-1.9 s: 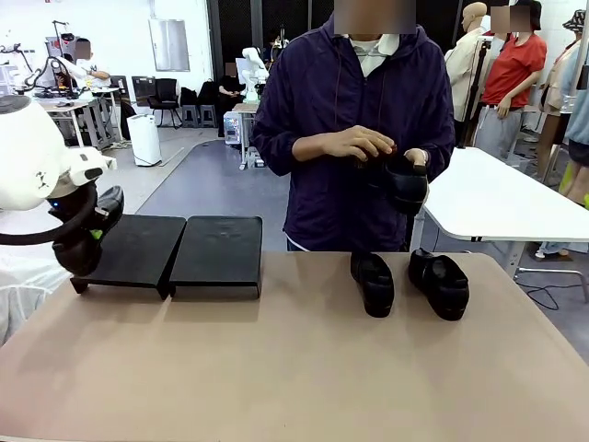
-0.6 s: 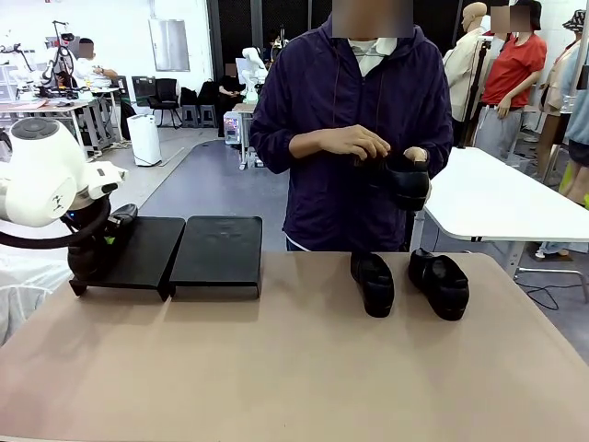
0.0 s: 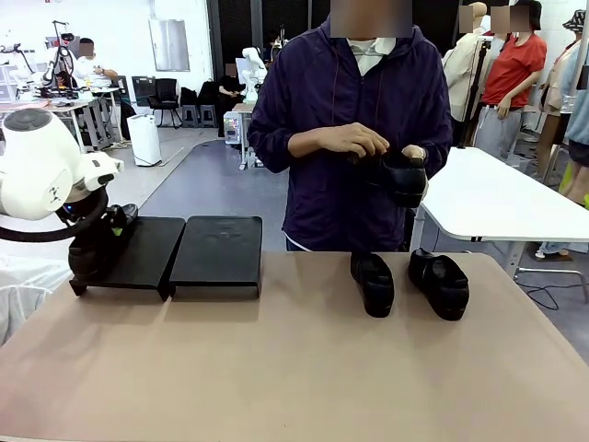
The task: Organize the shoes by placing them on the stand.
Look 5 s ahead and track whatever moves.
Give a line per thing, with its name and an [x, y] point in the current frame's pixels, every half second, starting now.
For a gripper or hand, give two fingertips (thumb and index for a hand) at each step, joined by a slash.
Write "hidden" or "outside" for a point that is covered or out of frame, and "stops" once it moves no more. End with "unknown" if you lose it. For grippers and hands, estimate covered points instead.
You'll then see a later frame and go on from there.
black leather shoe: [396, 177] [391, 172] [390, 170] [388, 169] [391, 171] [387, 172] [380, 170] [372, 167] [370, 170] [385, 175] [457, 217]
reddish-brown shoe brush: [369, 152] [371, 147] [369, 145] [368, 145] [363, 151] [357, 150] [337, 147] hidden hidden hidden hidden
hand on the left: [372, 143]/[388, 146] [372, 138]/[388, 138] [370, 136]/[386, 134] [369, 135]/[385, 134] [366, 142]/[381, 145] [358, 139]/[372, 142] [325, 158]/[332, 170] [274, 250]/[268, 262] [269, 250]/[261, 263] [273, 250]/[266, 263] [281, 250]/[276, 263]
hand on the right: [413, 158]/[423, 193] [403, 151]/[416, 191] [401, 149]/[414, 191] [400, 148]/[410, 192] [401, 150]/[418, 191] [396, 149]/[413, 190] [389, 147]/[405, 187] [381, 143]/[396, 183] [379, 146]/[395, 184] [395, 150]/[409, 186] [455, 190]/[484, 210]
robot's left gripper: [118, 231]/[85, 225] [106, 209]/[71, 203] outside outside stops
robot's right gripper: outside outside outside outside outside outside outside [507, 292]/[454, 265] outside/[585, 278] outside/[583, 299] [556, 312]/[500, 287]

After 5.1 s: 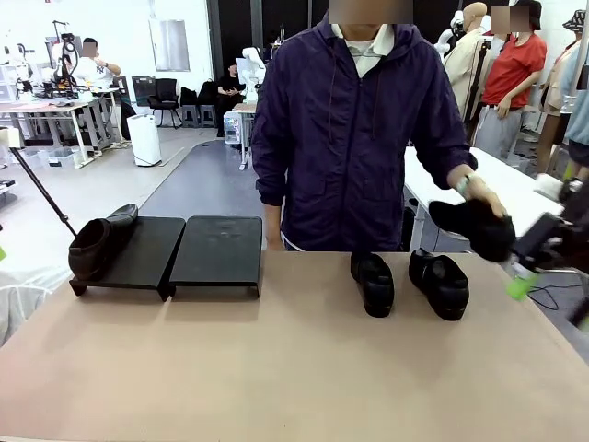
black leather shoe: [475, 227] [493, 281] stops
hand on the left: [283, 250]/[278, 262] [287, 249]/[281, 262] [284, 249]/[278, 263] [278, 250]/[271, 263] [273, 250]/[267, 263] [272, 250]/[266, 263] [269, 250]/[262, 263] [277, 251]/[271, 264] [285, 251]/[280, 264] [290, 251]/[283, 264] [292, 252]/[286, 265]
hand on the right: [469, 200]/[502, 216] [491, 257]/[521, 276] [494, 250]/[521, 267] [421, 230]/[433, 247] [383, 254]/[389, 267] [381, 254]/[387, 267] [375, 254]/[382, 267] [384, 255]/[390, 267] [392, 255]/[399, 267] [395, 256]/[402, 268] [397, 256]/[404, 268]
robot's right gripper: [568, 322]/[509, 294] outside outside/[546, 334] [450, 300]/[403, 289] [447, 299]/[402, 288] [410, 264]/[374, 265] [388, 255]/[354, 256] [376, 275]/[342, 277] [371, 279]/[343, 281] [363, 281]/[352, 282] [360, 281]/[358, 281]

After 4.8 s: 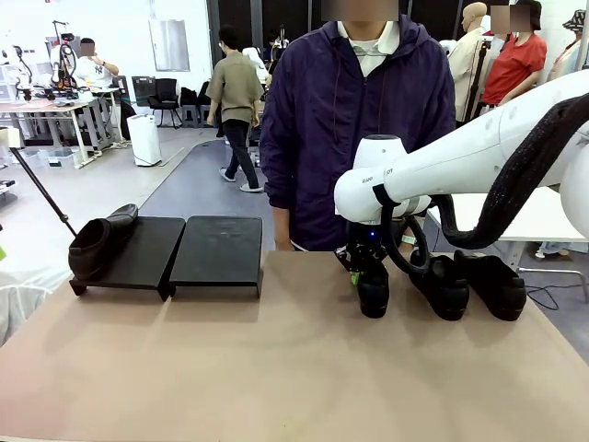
black leather shoe: [371, 284] [380, 279] [410, 291] [446, 315] [416, 322] [354, 329] [311, 331] [295, 345] [289, 354] stops
robot's right gripper: [360, 281]/[358, 281] [363, 279]/[362, 279] [401, 274]/[400, 274] [442, 302]/[440, 302] [425, 307]/[422, 307] [337, 333]/[335, 333] [296, 330]/[294, 330] [278, 347]/[276, 347] [280, 343]/[265, 345] [294, 318]/[254, 321] [403, 297]/[355, 286]

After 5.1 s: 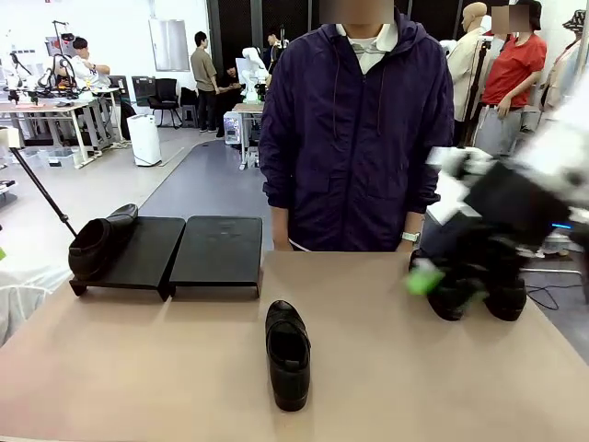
hand on the right: [396, 253]/[402, 266] [396, 253]/[402, 266] [396, 253]/[402, 266] [396, 253]/[402, 266] [396, 253]/[402, 266] [396, 253]/[403, 266] [398, 254]/[405, 267] [400, 254]/[406, 267] [405, 257]/[411, 270] [410, 259]/[416, 272] [413, 260]/[418, 273]
robot's left gripper: outside outside outside outside [2, 261]/outside [208, 304]/[160, 293] [276, 298]/[226, 301] [282, 306]/[234, 311] [286, 323]/[241, 332] [290, 347]/[245, 355] [288, 351]/[251, 357]
robot's right gripper: [443, 305]/[400, 289] [557, 309]/[515, 291] [558, 313]/[515, 295] stops

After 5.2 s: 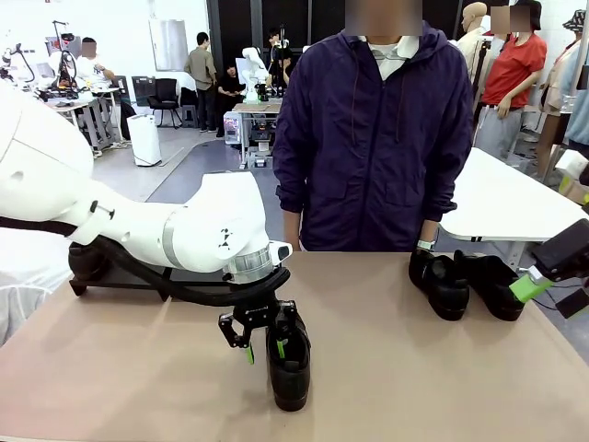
black leather shoe: [288, 355] [288, 355] [273, 316] [257, 277] [246, 256] [227, 226] [143, 230] [129, 228] [135, 234] [143, 228] [147, 228]
hand on the left: [301, 254]/[294, 267] [296, 252]/[290, 265] [302, 238]/[297, 250] [307, 224]/[303, 235] outside outside outside outside outside outside outside
robot's left gripper: [283, 353]/[255, 359] [276, 359]/[270, 359] [278, 323]/[276, 324] [233, 266]/[231, 266] [251, 282]/[248, 282] [215, 236]/[213, 237] [123, 238]/[122, 238] [110, 243]/[108, 244] [115, 247]/[114, 247] [124, 240]/[122, 240] [129, 239]/[127, 239]

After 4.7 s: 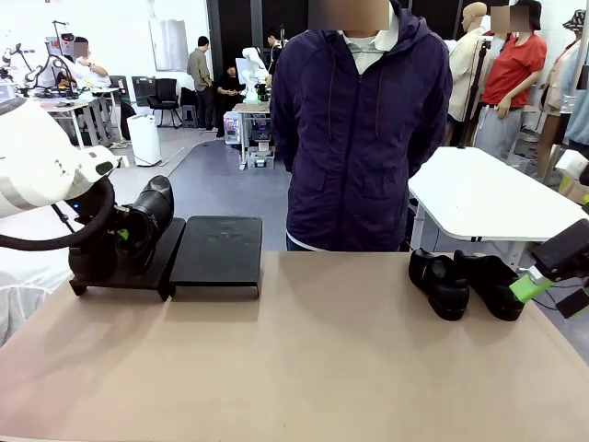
black leather shoe: [144, 226] [148, 230] [145, 243] stops
robot's left gripper: [125, 236]/[124, 236] [130, 240]/[128, 240] [137, 237]/[120, 237] [143, 218]/[112, 219] [106, 201]/[74, 203] [36, 258]/outside [9, 286]/outside [14, 283]/outside stops
robot's right gripper: [559, 314]/[516, 295] [559, 314]/[516, 295] [559, 314]/[516, 295] [559, 314]/[516, 295] [559, 314]/[516, 295] [559, 314]/[516, 295] [559, 314]/[516, 295] [559, 314]/[516, 295] [559, 314]/[516, 295] [550, 294]/[502, 285] [551, 264]/[501, 271]

